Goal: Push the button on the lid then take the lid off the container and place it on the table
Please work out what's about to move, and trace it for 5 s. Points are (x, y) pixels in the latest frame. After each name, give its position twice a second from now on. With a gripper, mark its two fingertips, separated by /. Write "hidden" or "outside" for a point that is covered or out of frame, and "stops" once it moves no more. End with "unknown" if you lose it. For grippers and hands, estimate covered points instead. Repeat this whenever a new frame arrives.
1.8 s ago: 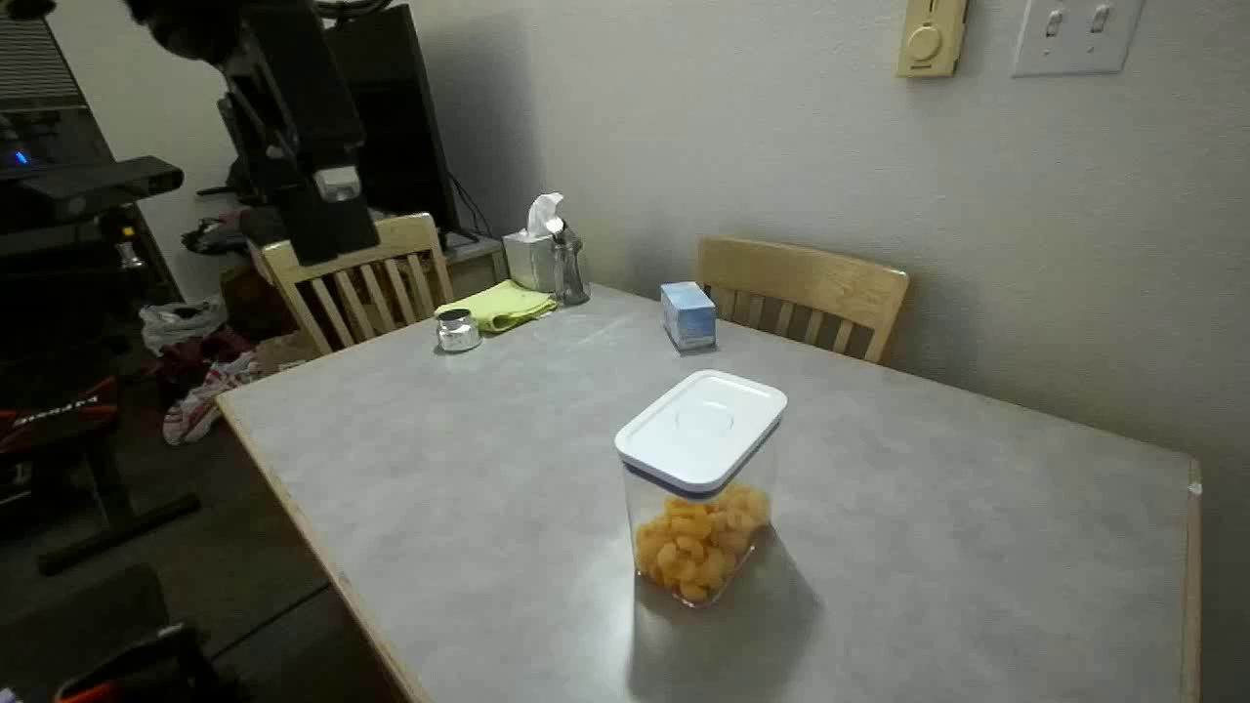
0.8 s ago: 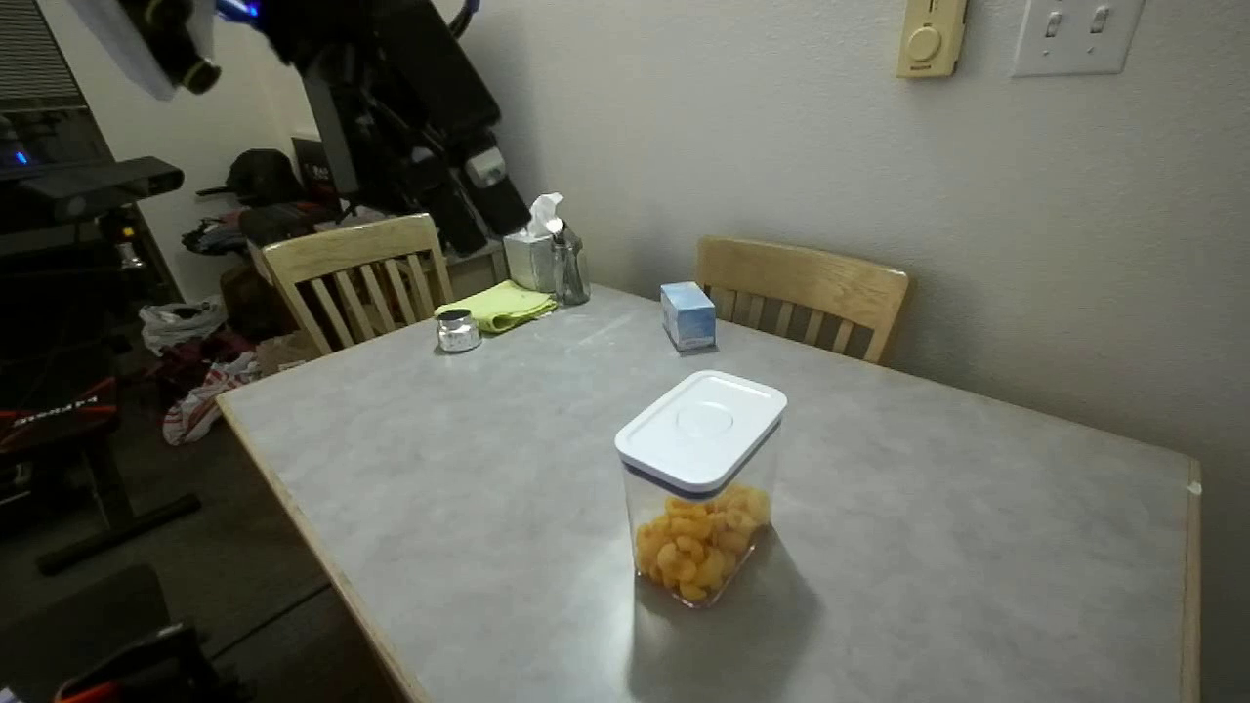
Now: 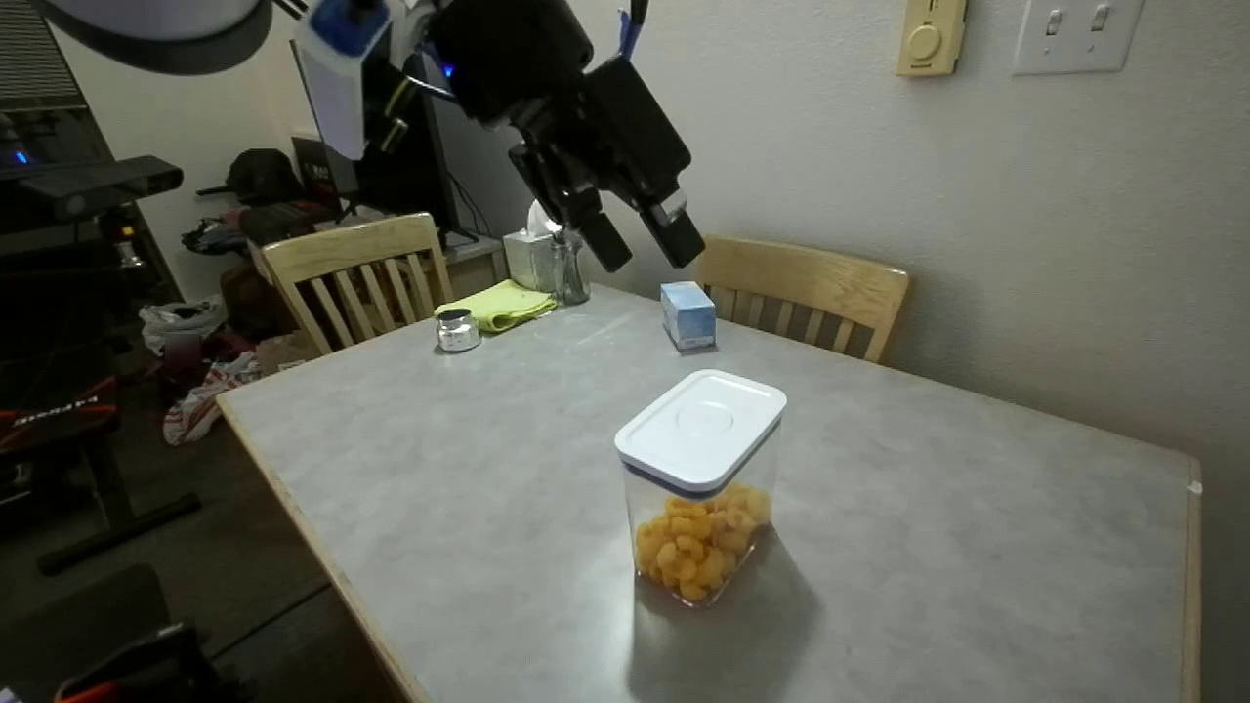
gripper: (690, 254)/(622, 264) (668, 285)/(596, 281) (711, 301)/(613, 280) (747, 342)/(654, 316) (769, 326)/(681, 307) (745, 348)/(675, 329) (706, 390)/(682, 381) (677, 399)/(676, 399) (701, 415)/(700, 415) (731, 418)/(730, 418) (729, 408)/(728, 407)

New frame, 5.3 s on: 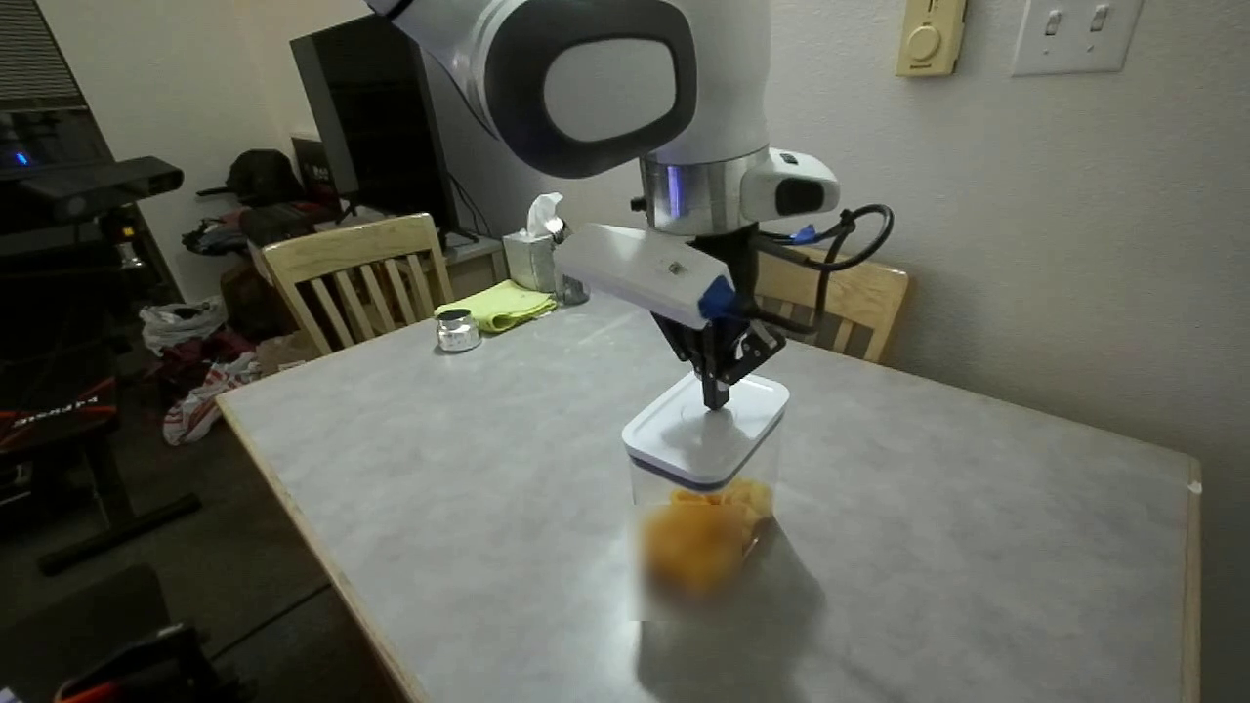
white container lid: (707, 426) (707, 426) (707, 426) (707, 426) (707, 424) (711, 424) (711, 424) (711, 424) (711, 424) (712, 417) (708, 369)
gripper: (718, 406)/(718, 406) (698, 406)/(697, 406) (699, 414)/(699, 414) (699, 422)/(699, 422) (701, 420)/(700, 420) (732, 383)/(722, 380) (753, 386)/(695, 368) (761, 406)/(678, 379) (750, 416)/(686, 394) (743, 413)/(696, 398) (759, 330)/(709, 321)

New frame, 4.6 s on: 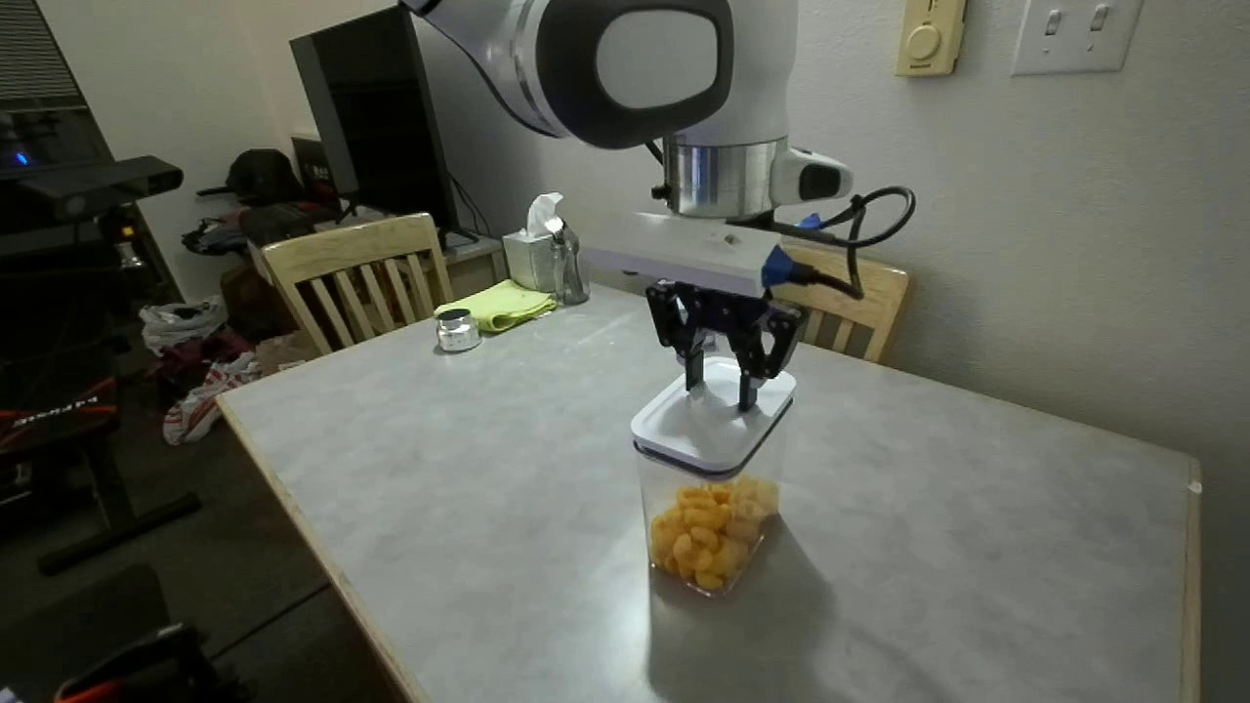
white container lid: (713, 416) (707, 357) (701, 299) (685, 305) (654, 315) (608, 342) (575, 362) (553, 375) (531, 389) stops
gripper: (746, 407)/(699, 392) (759, 307)/(710, 299) (735, 265)/(690, 262) (710, 299)/(671, 294) (679, 306)/(647, 299) (629, 333)/(605, 324) (570, 388)/(554, 376) (549, 384)/(536, 372) (538, 382)/(520, 367) (521, 332)/(504, 322) (528, 338)/(509, 324)

